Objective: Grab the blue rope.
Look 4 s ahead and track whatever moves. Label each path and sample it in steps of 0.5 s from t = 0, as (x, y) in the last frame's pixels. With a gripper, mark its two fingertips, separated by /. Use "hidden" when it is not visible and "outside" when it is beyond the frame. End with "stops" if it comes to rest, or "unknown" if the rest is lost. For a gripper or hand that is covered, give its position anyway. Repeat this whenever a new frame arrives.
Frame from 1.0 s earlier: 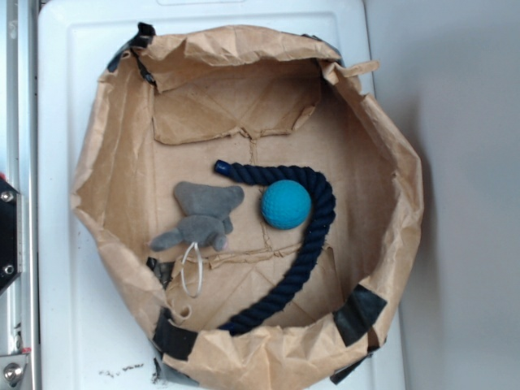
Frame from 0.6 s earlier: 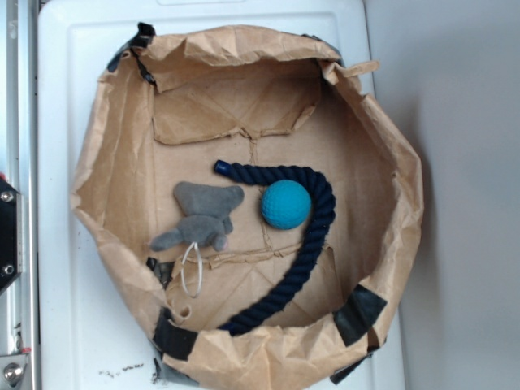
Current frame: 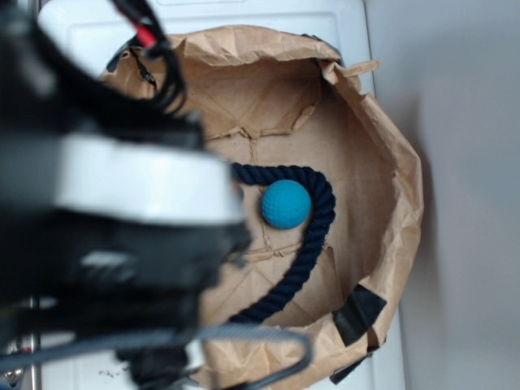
dark blue rope: (296, 239) (296, 239) (296, 239) (296, 239) (296, 239) (295, 239) (294, 241) (289, 239) (280, 232)
black robot gripper: (81, 236)/(118, 313) (119, 217)/(156, 305) (156, 199)/(193, 297) (202, 223)/(235, 311) (248, 248)/(276, 325) (268, 264)/(298, 319) (275, 282)/(292, 307) (274, 279)/(292, 306) (273, 263)/(293, 292)

